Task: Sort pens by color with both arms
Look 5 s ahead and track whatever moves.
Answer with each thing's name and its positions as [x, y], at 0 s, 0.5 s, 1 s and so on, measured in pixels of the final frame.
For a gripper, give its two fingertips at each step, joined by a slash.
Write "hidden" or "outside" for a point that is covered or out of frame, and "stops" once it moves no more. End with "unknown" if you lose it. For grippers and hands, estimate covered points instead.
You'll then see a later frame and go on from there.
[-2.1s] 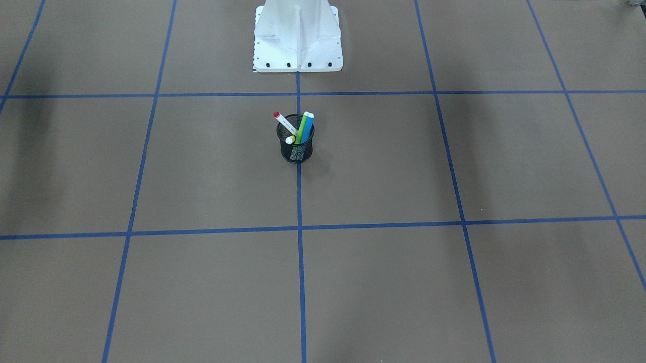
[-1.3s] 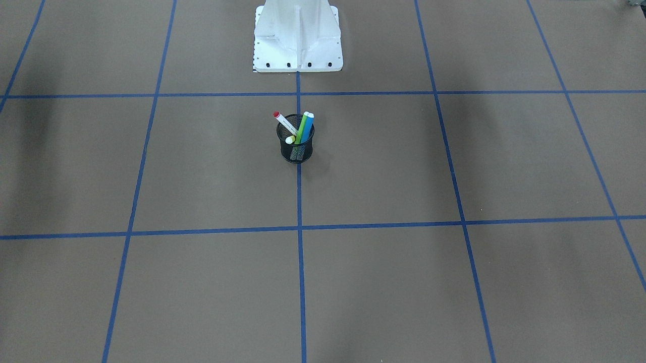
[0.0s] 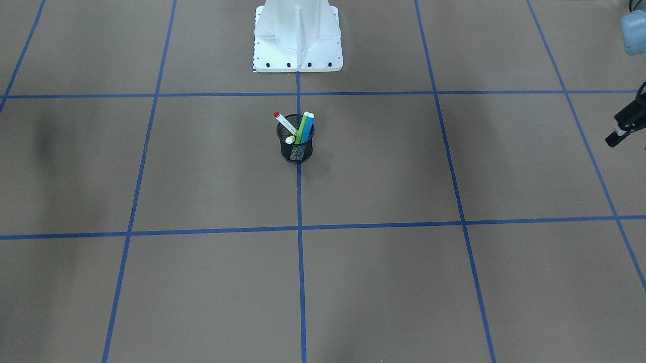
robot's left gripper: outside/[611, 145] [566, 159]/[532, 151] [478, 155]/[445, 149] [404, 140]/[370, 136] [357, 127]/[325, 123] [332, 123]/[307, 120] [319, 116]/[300, 114] [314, 116]/[304, 115] stops

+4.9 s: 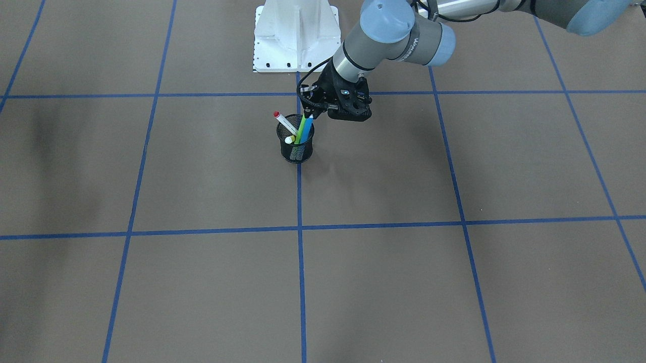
blue highlighter pen: [306, 136] [305, 129] [304, 121] [310, 121] [311, 140] [301, 190] [290, 239] [278, 267] [268, 271] [264, 265] [263, 263]
robot's left gripper: [312, 116]/[306, 115] [313, 115]/[307, 114] [313, 101]/[307, 100] [318, 90]/[312, 88] [330, 109]/[324, 108] [337, 154]/[331, 153] [310, 208]/[303, 208] [279, 243]/[272, 243] [271, 239]/[264, 238] [271, 232]/[262, 232] [275, 226]/[238, 221]

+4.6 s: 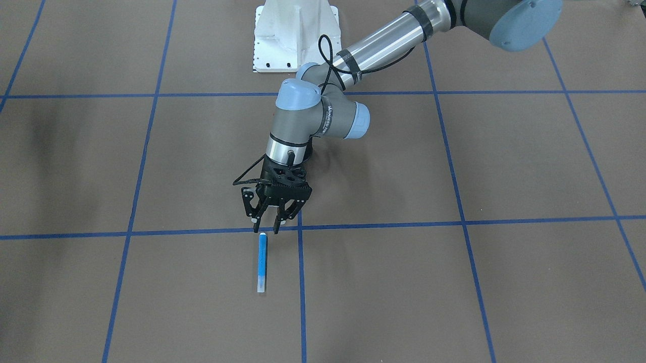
robot's left gripper: [273, 232]/[258, 231] [272, 223]/[232, 216] [282, 197]/[240, 189] [349, 154]/[308, 143] [434, 144]/[391, 133] [476, 140]/[434, 130] stops
robot's right gripper: outside outside outside outside [44, 163]/outside [138, 150]/[99, 153] [226, 122]/[194, 121] [270, 111]/[242, 104] [286, 116]/[260, 110] [288, 117]/[273, 114] [283, 118]/[275, 116]

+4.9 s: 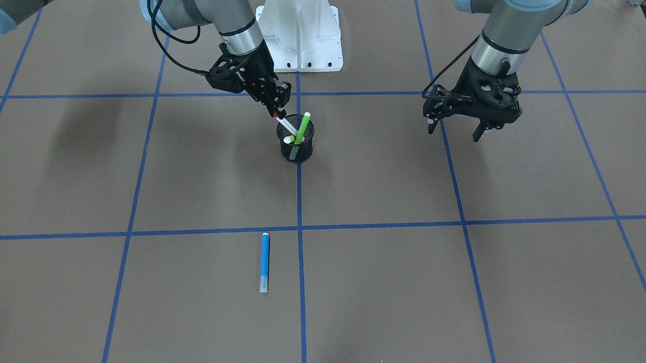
red and white marker: [292, 131] [289, 125] [286, 118] [283, 116] [281, 130] [278, 143] [284, 188] [292, 249] [291, 277] [294, 279] [298, 276]
robot's right gripper: [283, 118]/[275, 116] [283, 117]/[277, 116] [282, 113]/[276, 112] [271, 93]/[265, 92] [265, 79]/[259, 78] [262, 109]/[256, 107] [274, 165]/[269, 162] [290, 227]/[286, 223] [293, 259]/[289, 254] [291, 256]/[288, 252] [298, 250]/[294, 246]

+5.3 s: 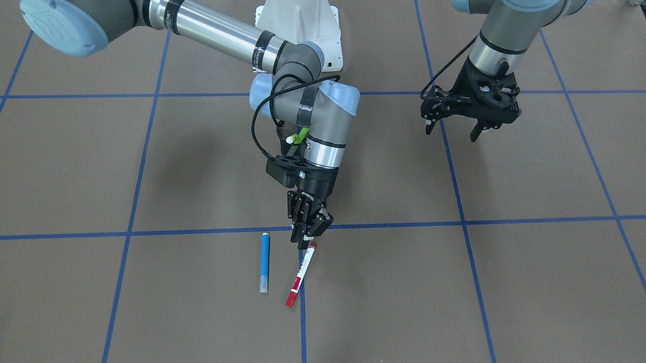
robot's left gripper: [470, 139]/[429, 132] [470, 139]/[429, 132] [466, 139]/[425, 132] [428, 134]/[388, 131] [384, 126]/[346, 125] [355, 127]/[319, 127] [337, 131]/[302, 132] [321, 128]/[299, 127] [314, 125]/[300, 124] stops
robot's right gripper: [301, 249]/[295, 243] [319, 244]/[295, 227] [308, 224]/[277, 207] [257, 190]/[217, 180] [218, 167]/[177, 164] [206, 162]/[165, 161] stops

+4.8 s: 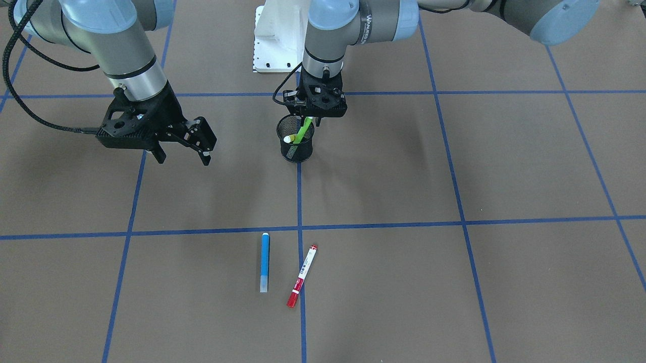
green highlighter pen: [300, 136] [300, 136] [301, 135] [302, 134] [304, 129] [306, 121] [308, 114] [317, 135] [327, 174] [336, 231] [333, 260]
robot's left gripper: [316, 124]/[302, 124] [316, 123]/[301, 123] [312, 123]/[304, 122] [311, 120]/[303, 120] [308, 114]/[300, 113] [309, 104]/[301, 103] [316, 96]/[308, 95] [328, 106]/[319, 104] [337, 152]/[329, 150] [348, 210]/[340, 209] [340, 256]/[332, 256]

